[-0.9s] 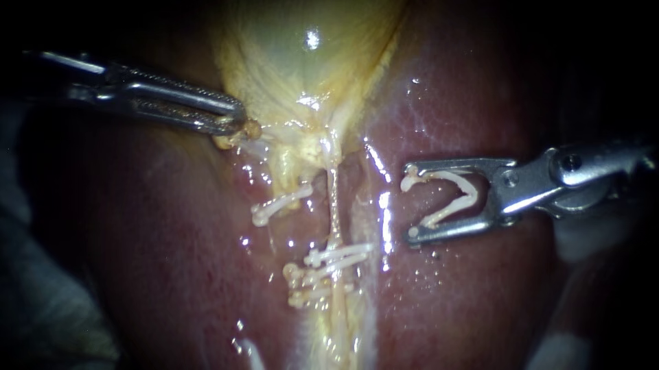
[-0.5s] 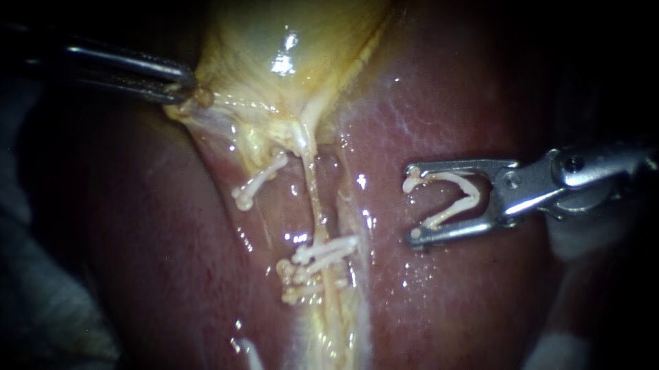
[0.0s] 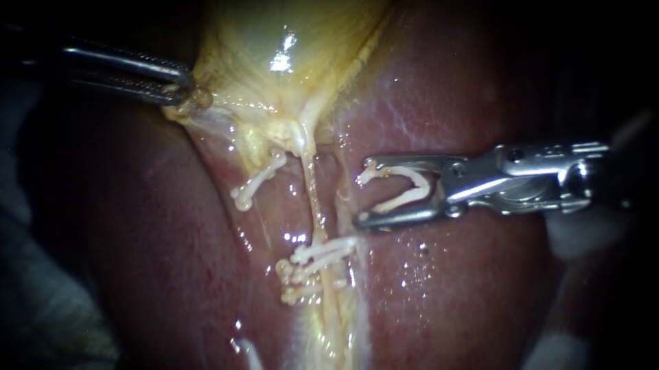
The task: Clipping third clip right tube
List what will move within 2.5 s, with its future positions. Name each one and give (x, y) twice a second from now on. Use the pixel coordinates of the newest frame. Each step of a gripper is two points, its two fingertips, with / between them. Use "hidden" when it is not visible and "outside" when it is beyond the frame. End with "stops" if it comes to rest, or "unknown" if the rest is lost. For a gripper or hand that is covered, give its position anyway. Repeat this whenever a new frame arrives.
white surgical clip: (395, 189) (342, 190) (311, 201) (306, 190) (306, 193) (307, 196)
right gripper: (364, 162)/(355, 221) (317, 165)/(304, 218) (277, 183)/(274, 230) (271, 175)/(269, 215) (271, 186)/(270, 212) (271, 194)/(271, 209)

